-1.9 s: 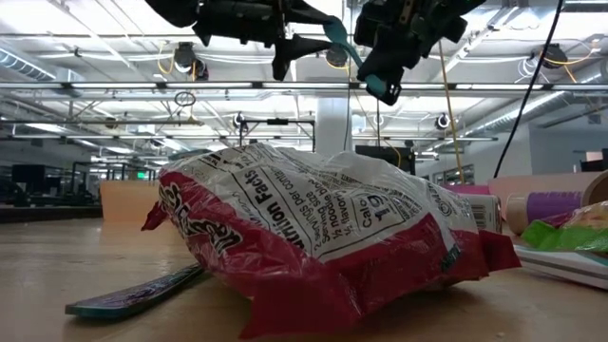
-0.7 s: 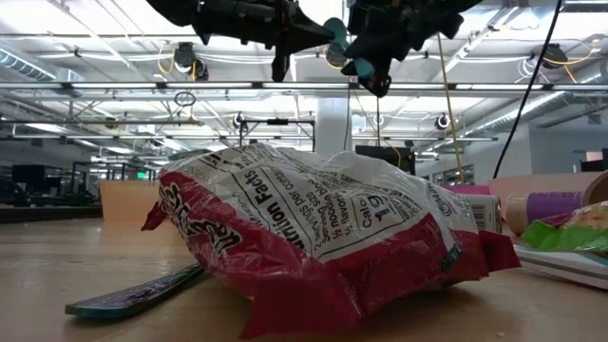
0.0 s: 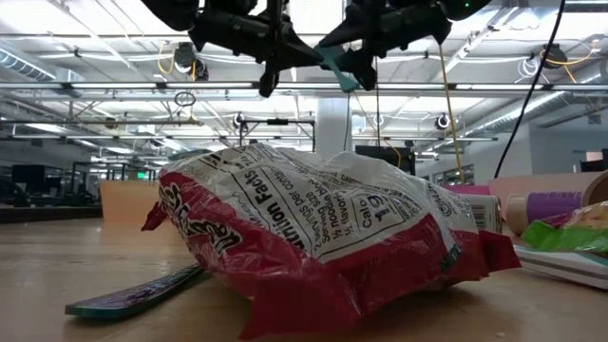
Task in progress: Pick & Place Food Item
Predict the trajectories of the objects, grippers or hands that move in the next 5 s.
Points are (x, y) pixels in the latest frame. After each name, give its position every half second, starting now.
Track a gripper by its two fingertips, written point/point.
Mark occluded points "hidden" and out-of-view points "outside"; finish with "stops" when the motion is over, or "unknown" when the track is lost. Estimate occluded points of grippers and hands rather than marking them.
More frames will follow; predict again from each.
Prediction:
teal plastic spoon: (336, 67) (323, 78) (323, 85) (334, 67) (342, 57) (344, 55) (343, 52) (336, 49) (332, 43) hidden hidden
robot's left gripper: (322, 60)/(322, 59) (310, 73)/(310, 73) (303, 84)/(303, 84) (312, 65)/(312, 65) (315, 61)/(316, 61) (317, 57)/(318, 56) (318, 56)/(319, 53) (320, 53)/(324, 38) (313, 39)/(314, 15) (293, 28)/(290, 8) (300, 29)/(297, 8)
robot's right gripper: (320, 43)/(321, 64) (315, 49)/(319, 62) (325, 43)/(336, 46) (333, 62)/(345, 58) (338, 66)/(351, 61) (344, 64)/(346, 63) (343, 64)/(344, 63) (339, 64)/(340, 64) (341, 59)/(342, 59) (365, 91)/(366, 91) (393, 135)/(393, 135)

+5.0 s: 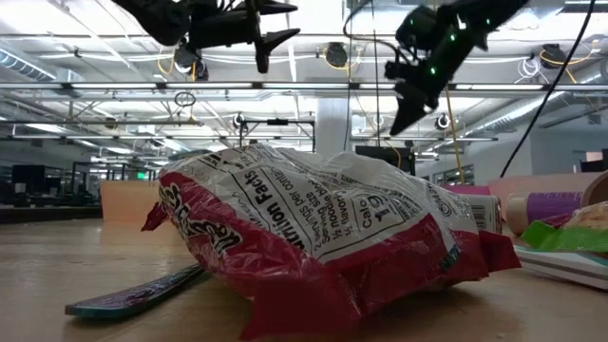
robot's left gripper: (300, 29)/(297, 8) (310, 46)/(312, 26) (310, 57)/(315, 39) (313, 54)/(317, 35) (313, 59)/(317, 40) (314, 60)/(318, 40) (314, 59)/(318, 39) (301, 53)/(302, 31) (240, 49)/(240, 25) (219, 70)/(217, 45) (228, 68)/(234, 33)
robot's right gripper: (393, 135)/(393, 135) (403, 170)/(404, 170) (406, 185)/(407, 185) (409, 190)/(409, 190) (409, 205)/(410, 205) (411, 206)/(413, 206) (408, 198)/(411, 198) (384, 133)/(394, 140) (353, 88)/(362, 103) (310, 66)/(317, 88) (321, 16)/(318, 50)

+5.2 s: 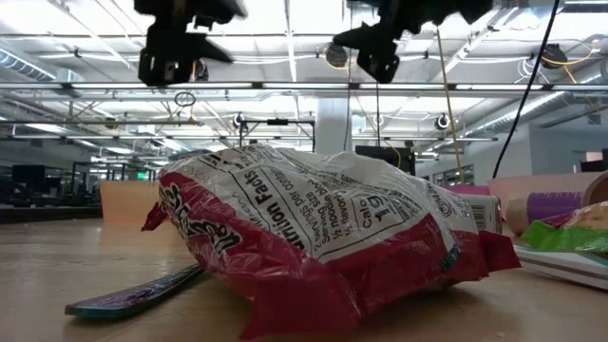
red ramen packet: (329, 235) (329, 235) (329, 235) (329, 235) (342, 236) (365, 238) (387, 240) (392, 240) stops
iridescent metal spoon: (175, 267) (175, 267) (175, 267) (175, 267) (178, 267) (185, 268) (191, 269) stops
robot's left gripper: (231, 59)/(242, 15) (216, 102)/(243, 35) (203, 149)/(231, 96) (206, 166)/(231, 121) (220, 207)/(250, 152) (226, 231)/(258, 178) (247, 204)/(257, 187) (234, 171)/(244, 150) (221, 172)/(231, 151) (229, 195)/(238, 178) (234, 199)/(248, 172)
robot's right gripper: (345, 3)/(338, 42) (402, 17)/(387, 61) (427, 43)/(416, 90) (422, 38)/(411, 84) (422, 42)/(411, 87) stops

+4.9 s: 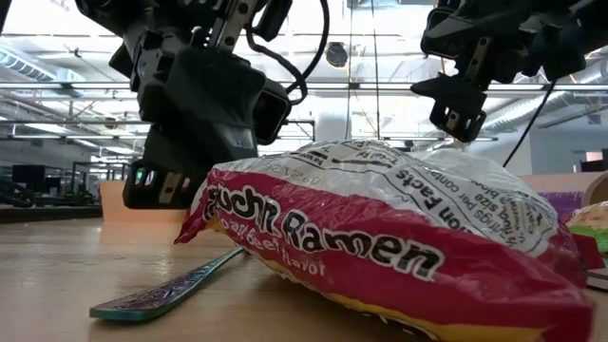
red ramen packet: (393, 240) (393, 240) (393, 240) (393, 240) (398, 240) (410, 230) (400, 120) (265, 39) (251, 4) (273, 2) (307, 2)
robot's left gripper: (235, 194)/(245, 173) (225, 214)/(256, 157) (199, 213)/(234, 149) (199, 215)/(237, 149) (196, 247)/(238, 183) (238, 186)/(240, 183) (261, 10)/(261, 9) outside outside outside outside
robot's right gripper: (425, 45)/(413, 90) (424, 46)/(413, 91) (425, 47)/(413, 91) (425, 48)/(413, 92) (426, 51)/(414, 94) (427, 53)/(415, 96) (429, 57)/(417, 100) (429, 56)/(416, 99) (429, 55)/(417, 98) (394, 1)/(381, 45) outside/(364, 1)

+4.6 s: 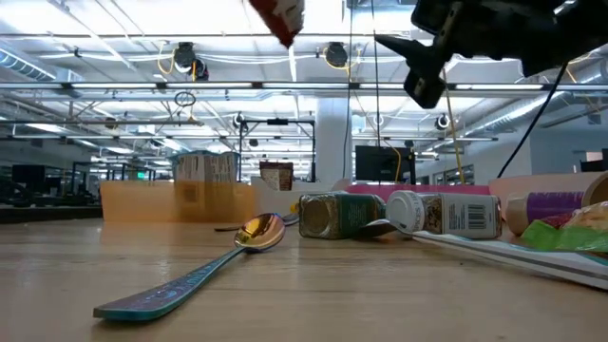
red ramen packet: (277, 2) (315, 2) (352, 2) (375, 2) (377, 2) (372, 2) (370, 6) (368, 12) (369, 16) (370, 19) (369, 22)
robot's right gripper: outside/(376, 39) outside outside outside outside outside outside outside outside stops

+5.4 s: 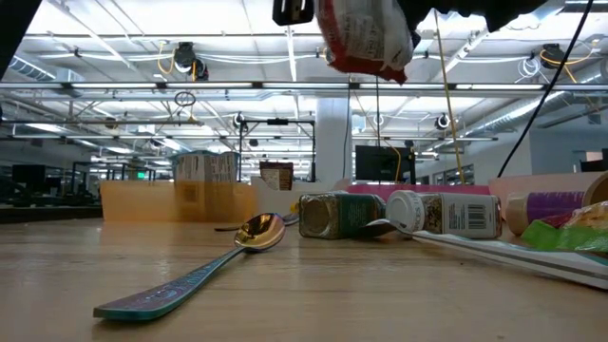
red ramen packet: (364, 26) (289, 15) (258, 36) (237, 87) (237, 135) (239, 154) (235, 166) (237, 179) (238, 183) stops
robot's left gripper: outside outside (253, 14)/(253, 14) (238, 67)/(238, 67) (237, 115)/(237, 115) (242, 133)/(242, 133) (236, 143)/(236, 143) (243, 158)/(243, 158) (242, 167)/(243, 167) (258, 162)/(261, 161) (250, 165)/(255, 163)
robot's right gripper: outside outside/(353, 19) (356, 6)/(349, 37) (344, 34)/(345, 61) (342, 47)/(347, 71) (348, 62)/(352, 83) (353, 65)/(355, 87) stops

